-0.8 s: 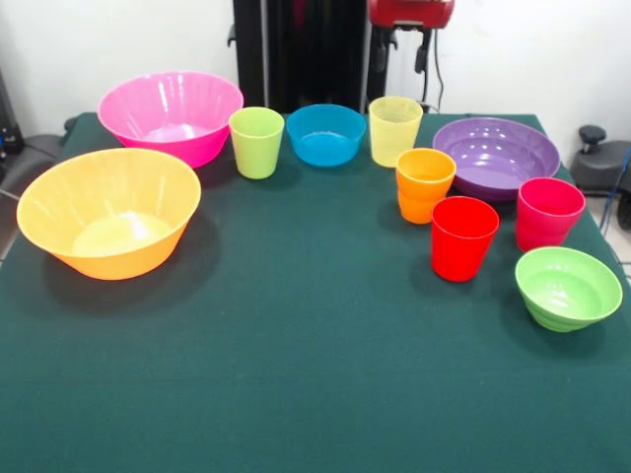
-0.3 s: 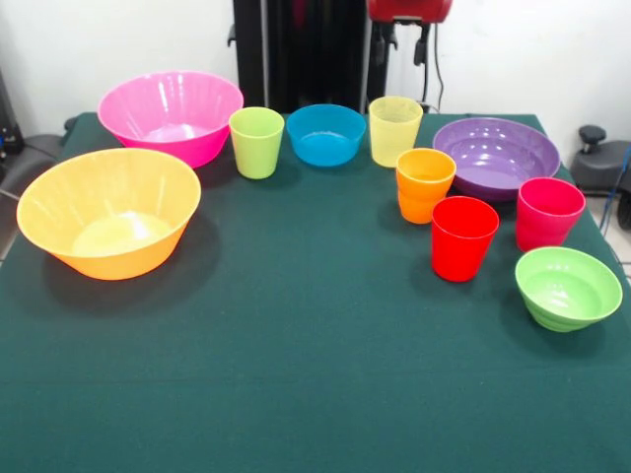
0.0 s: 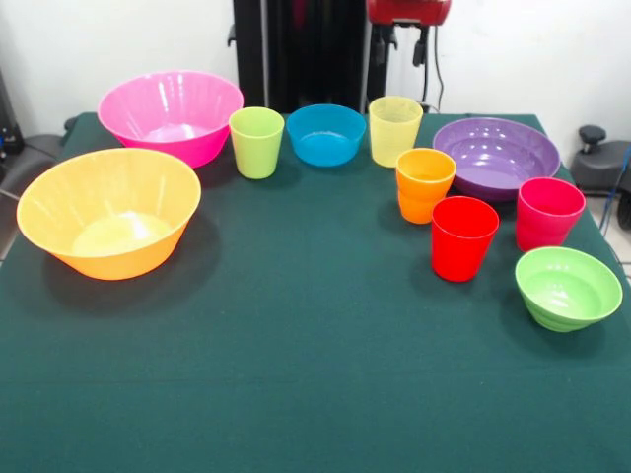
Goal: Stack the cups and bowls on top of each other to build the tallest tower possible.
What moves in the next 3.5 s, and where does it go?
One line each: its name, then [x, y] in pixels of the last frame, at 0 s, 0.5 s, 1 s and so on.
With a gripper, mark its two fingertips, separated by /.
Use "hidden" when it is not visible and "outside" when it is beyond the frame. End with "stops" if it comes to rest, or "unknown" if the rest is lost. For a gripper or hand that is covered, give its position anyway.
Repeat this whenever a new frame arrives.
pale yellow cup: [395, 131] [395, 131] [395, 131] [395, 131] [395, 132] [396, 135] [396, 147] [396, 154]
gripper: [415, 66]/[385, 64] [416, 75]/[387, 73] [416, 95]/[387, 94] [414, 114]/[385, 112] [414, 127]/[385, 126] [415, 140]/[386, 138] [416, 153]/[387, 151] [418, 159]/[389, 158]

